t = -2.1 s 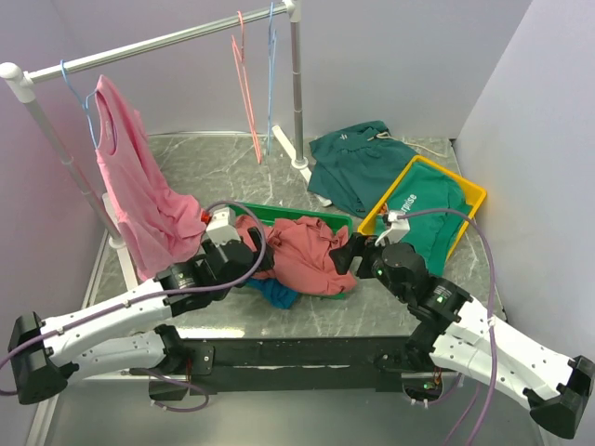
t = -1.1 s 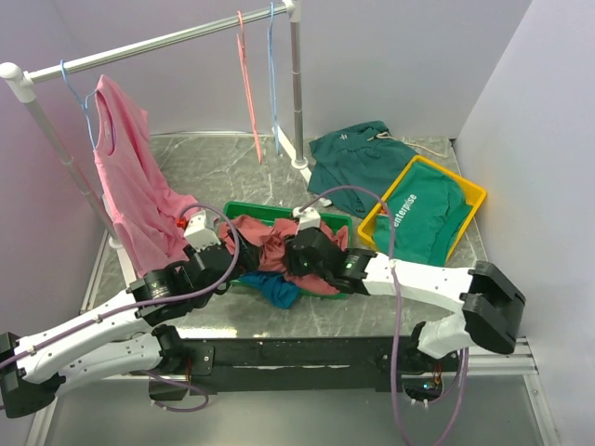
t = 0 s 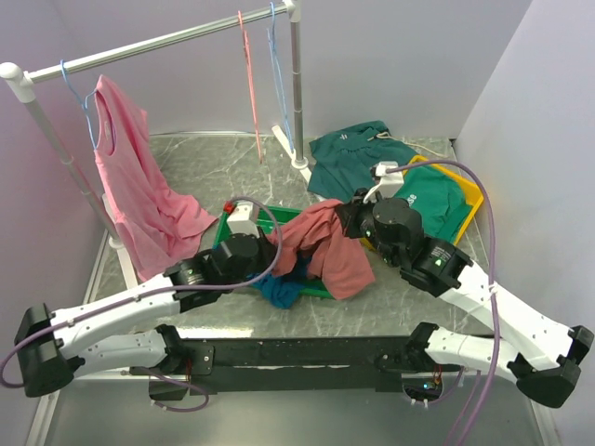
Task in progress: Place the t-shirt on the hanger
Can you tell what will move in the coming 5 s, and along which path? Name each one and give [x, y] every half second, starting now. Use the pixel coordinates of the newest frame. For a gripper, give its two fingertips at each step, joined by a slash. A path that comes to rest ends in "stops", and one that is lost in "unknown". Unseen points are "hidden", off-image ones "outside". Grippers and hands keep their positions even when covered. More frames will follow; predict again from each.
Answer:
salmon red t-shirt: [321, 249] [290, 227] [276, 218] [296, 234] [314, 248] [320, 252] [319, 251] [310, 234] [294, 205] [279, 177] [297, 220]
robot's left gripper: [276, 248]/[277, 248] [252, 176]/[252, 176] [234, 149]/[234, 149] [300, 171]/[300, 171] [333, 223]/[355, 232] [258, 233]/[278, 233] [233, 259]/[248, 255] [250, 251]/[250, 251] [241, 152]/[242, 152] [233, 104]/[233, 104] [249, 149]/[249, 149]
robot's right gripper: [339, 207]/[339, 207] [357, 179]/[357, 179] [328, 173]/[329, 173] [332, 223]/[357, 219] [369, 227]/[393, 230] [309, 249]/[334, 243] [278, 256]/[302, 247] [290, 248]/[290, 248] [344, 158]/[344, 158] [370, 100]/[370, 100] [361, 150]/[361, 150]

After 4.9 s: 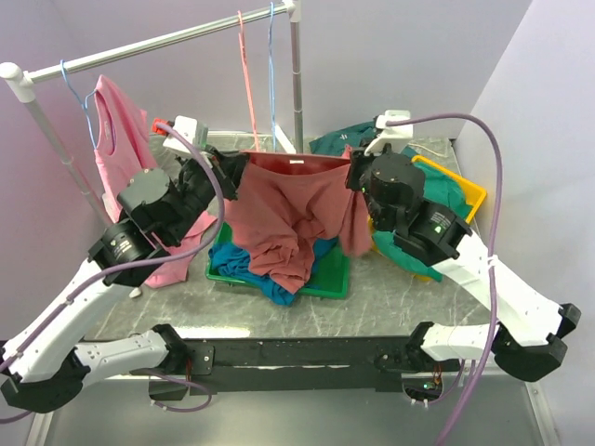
salmon red t-shirt: [295, 212] [302, 241] [304, 251] stops
pink wire hanger: [248, 88] [248, 88] [251, 88] [248, 88] [249, 88] [231, 86] [232, 87] [228, 89] [216, 79] [208, 106] [214, 149]
robot's left gripper: [246, 152]/[247, 152] [259, 236]/[261, 237] [255, 219]/[272, 222] [231, 101]/[251, 94] [242, 101]/[254, 98] [238, 99]/[240, 98] [229, 99]/[237, 98] [231, 105]/[231, 105] [222, 96]/[222, 95] [212, 112]/[212, 112] [205, 173]/[206, 173]
robot's right gripper: [355, 152]/[355, 152] [339, 225]/[352, 224] [333, 235]/[357, 235] [331, 236]/[354, 236] [332, 236]/[355, 236] [332, 238]/[355, 237] [331, 239]/[353, 238] [330, 241]/[352, 240] [328, 242]/[350, 241] [325, 242]/[348, 241] [329, 251]/[348, 249]

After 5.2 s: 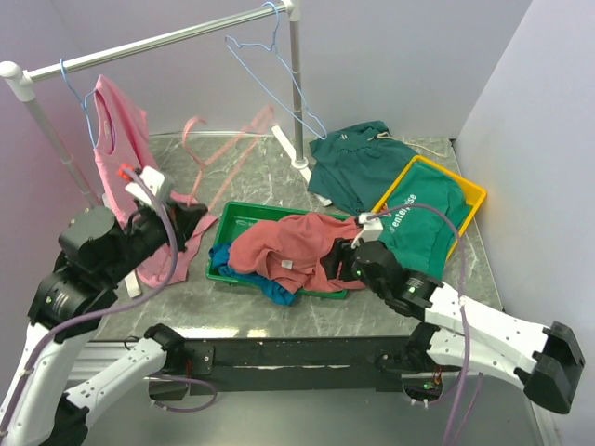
salmon red t-shirt: [303, 251] [303, 251] [302, 250] [302, 249] [306, 249] [312, 249] [317, 250] [323, 249] [327, 251] stops
pink wire hanger: [218, 167] [249, 209] [271, 246] [292, 265] [303, 260] [311, 259] [317, 260] [330, 254] [337, 252] [340, 254] [340, 258]
robot's left gripper: [207, 206]/[207, 206] [205, 242]/[205, 242] [228, 269]/[228, 270] [230, 283]/[230, 283] [252, 276]/[252, 277] [286, 266]/[286, 267] [309, 274]/[309, 274] [320, 268]/[320, 269] [327, 266]/[327, 267] [330, 271]/[331, 271] [329, 260]/[334, 270]
robot's right gripper: [322, 259]/[340, 257] [316, 268]/[332, 265] [328, 260]/[330, 260] [336, 256]/[337, 256] [338, 246]/[338, 246] [327, 221]/[327, 221] [333, 240]/[355, 236] [352, 244]/[377, 242] [329, 237]/[354, 230] [331, 229]/[350, 224] [343, 229]/[343, 229]

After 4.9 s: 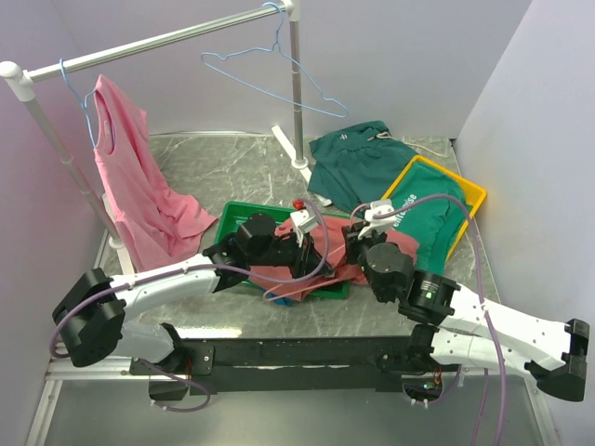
salmon red t-shirt: [329, 253] [325, 255] [325, 255] [327, 255] [327, 255] [327, 255] [327, 255] [324, 251] [324, 249] [324, 245] [315, 233]
pink wire hanger: [340, 257] [338, 262] [344, 268] [346, 268] [344, 270] [342, 273] [342, 273] [344, 251] [351, 235] [356, 223] [357, 197]
robot's left gripper: [330, 269]/[332, 271] [301, 240]/[314, 254] [261, 258]/[280, 263] [267, 265]/[284, 271] [285, 265]/[297, 274] [283, 282]/[296, 296] [286, 291]/[289, 294] [281, 262]/[281, 262] [267, 248]/[267, 248] [266, 234]/[266, 234] [278, 201]/[278, 201]
robot's right gripper: [344, 227]/[344, 227] [346, 232]/[346, 232] [356, 240]/[356, 240] [357, 241]/[357, 241] [353, 243]/[353, 243] [350, 245]/[350, 245] [350, 245]/[350, 245] [356, 228]/[356, 228] [366, 209]/[366, 209] [373, 195]/[373, 195] [368, 160]/[368, 160]

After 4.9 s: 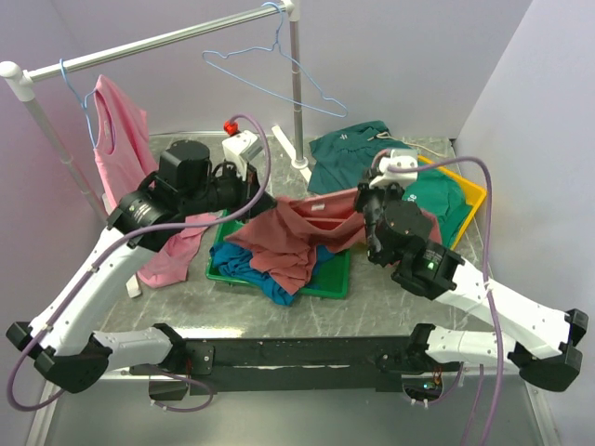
salmon red t-shirt: [316, 234] [311, 227] [303, 215] [321, 215] [308, 246] [299, 260] [299, 260] [292, 260] [295, 244] [267, 208] [254, 184]
pink wire hanger: [358, 199] [349, 188] [346, 167] [367, 152] [331, 186] [312, 203] [311, 203] [303, 201] [296, 187] [259, 130] [244, 94]
robot's left gripper: [276, 204]/[276, 204] [279, 183]/[279, 183] [261, 159]/[283, 177] [228, 120]/[257, 145] [244, 178]/[271, 199] [251, 222]/[267, 238] [266, 246]/[270, 249] [261, 249]/[262, 250] [248, 236]/[249, 236] [224, 211]/[225, 211] [184, 170]/[184, 171]
robot's right gripper: [369, 166]/[369, 166] [330, 157]/[330, 157] [332, 134]/[332, 134] [389, 74]/[389, 74] [305, 177]/[305, 177] [306, 171]/[306, 171] [303, 172]/[303, 172] [296, 184]/[325, 169] [355, 195]/[387, 194] [357, 186]/[388, 192] [323, 189]/[349, 197]

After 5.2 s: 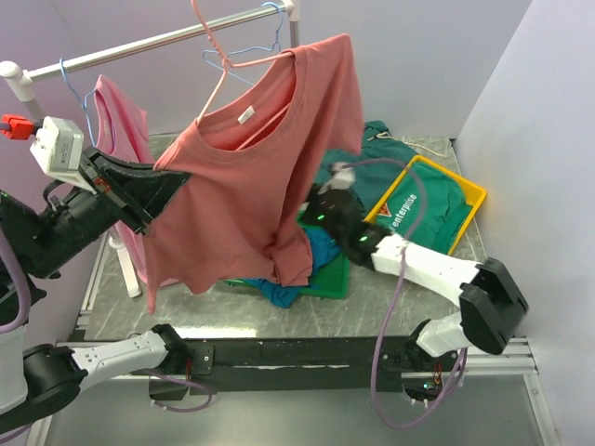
salmon red t-shirt: [253, 178] [225, 185] [207, 217] [207, 197] [204, 196] [201, 196] [199, 195] [197, 191] stops
pink wire hanger: [244, 85] [202, 92] [181, 123] [167, 99] [162, 104] [159, 109] stops
robot's left gripper: [190, 167]/[191, 168] [183, 176]/[184, 177] [172, 192]/[173, 192] [173, 154]/[174, 154] [157, 147]/[158, 147] [163, 158]/[164, 157] [139, 146]/[178, 138] [243, 183]/[276, 195] [267, 247]/[295, 259] [266, 252]/[288, 263] [261, 242]/[261, 242]
robot's right gripper: [282, 200]/[309, 203] [241, 230]/[264, 226] [220, 242]/[241, 237] [195, 231]/[214, 226] [194, 235]/[213, 230] [208, 243]/[230, 237] [234, 233]/[259, 226] [298, 238]/[325, 237] [334, 252]/[358, 257] [325, 256]/[350, 259] [324, 257]/[349, 259]

